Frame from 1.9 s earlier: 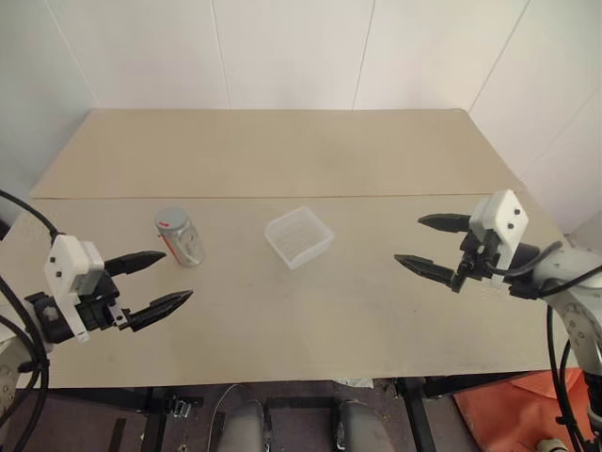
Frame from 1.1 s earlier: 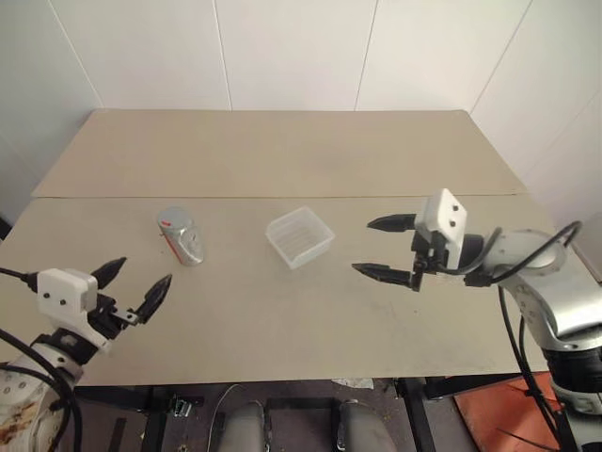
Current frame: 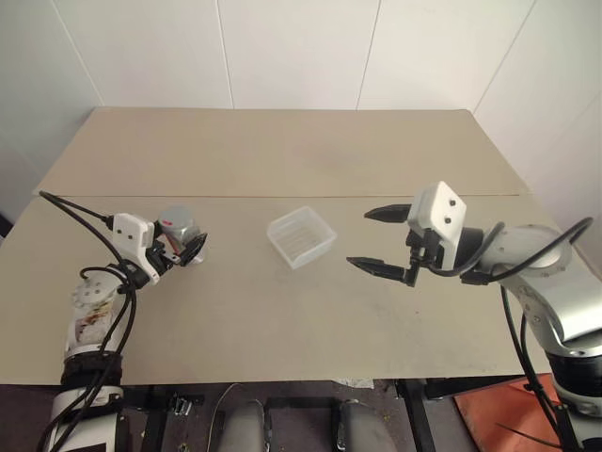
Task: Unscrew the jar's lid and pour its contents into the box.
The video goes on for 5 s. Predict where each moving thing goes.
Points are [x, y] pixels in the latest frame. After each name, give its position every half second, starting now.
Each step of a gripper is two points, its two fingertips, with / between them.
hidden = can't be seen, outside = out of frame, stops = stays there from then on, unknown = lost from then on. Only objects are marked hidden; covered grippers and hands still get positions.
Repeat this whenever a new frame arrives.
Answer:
silver jar with red stripe: [183, 238] [185, 236] [231, 218] [253, 209] [258, 216] [250, 221] [247, 210] [245, 211] [241, 208] [247, 209] [249, 210]
grey lid with red mark: [174, 218] [177, 217] [225, 190] [248, 180] [253, 186] [244, 189] [240, 180] [239, 181] [235, 178] [241, 179] [242, 181]
left gripper: [172, 217]/[207, 234] [181, 213]/[209, 227] [247, 200]/[259, 222] [274, 193]/[282, 217] [277, 205]/[284, 231] [271, 209]/[277, 236] [268, 193]/[274, 218] [265, 194]/[272, 218] [263, 192]/[268, 215] [270, 192]/[275, 216] [272, 193]/[276, 217]
right gripper: [363, 216]/[346, 259] [363, 210]/[344, 253] [281, 163]/[262, 209] [251, 163]/[233, 197] [241, 169]/[239, 209] [236, 171]/[240, 215] [264, 153]/[249, 198] [251, 154]/[231, 196] [245, 155]/[225, 198] [235, 152]/[215, 199] [232, 153]/[210, 200]

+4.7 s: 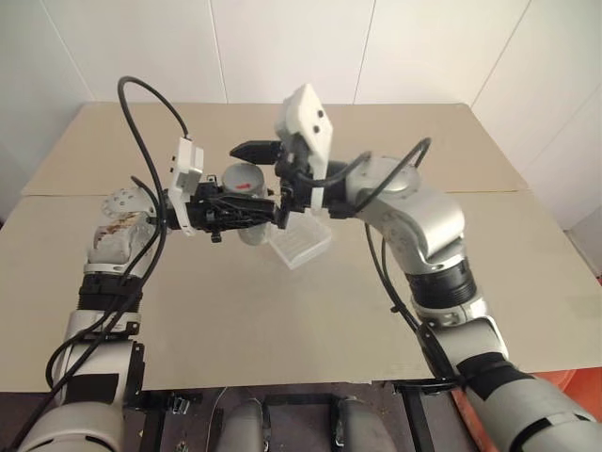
silver jar with red stripe: [250, 209] [248, 210] [246, 212] [246, 211] [241, 211] [236, 211] [239, 212] [239, 211] [239, 206] [262, 192] [285, 179]
grey lid with red mark: [243, 180] [241, 182] [239, 183] [239, 182] [234, 182] [230, 182] [232, 183] [245, 171] [342, 167] [357, 199] [372, 231]
left gripper: [273, 192]/[277, 216] [271, 194]/[276, 217] [269, 196]/[274, 219] [270, 195]/[274, 218] [266, 194]/[269, 218] [261, 194]/[265, 218] [263, 195]/[268, 218] [263, 195]/[269, 218] [261, 190]/[268, 213] [286, 183]/[287, 201] [310, 176]/[306, 189]
right gripper: [229, 153]/[207, 199] [234, 153]/[212, 200] [239, 154]/[216, 202] [234, 151]/[212, 199] [244, 155]/[225, 203] [255, 159]/[237, 206] [232, 157]/[212, 199] [238, 154]/[223, 182] [337, 154]/[323, 171] [342, 175]/[328, 196] [347, 196]/[333, 221]

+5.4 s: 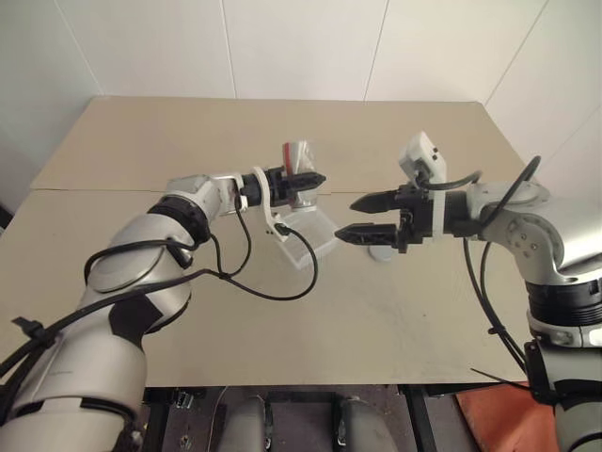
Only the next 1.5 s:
silver jar with red stripe: [300, 176] [288, 151] [218, 177] [231, 219]
left gripper: [326, 178]/[319, 187] [312, 141]/[308, 158] [212, 163]/[239, 175] [228, 202]/[255, 214]
right gripper: [349, 207]/[334, 234] [346, 202]/[330, 231] [349, 193]/[330, 222] [347, 186]/[326, 215]

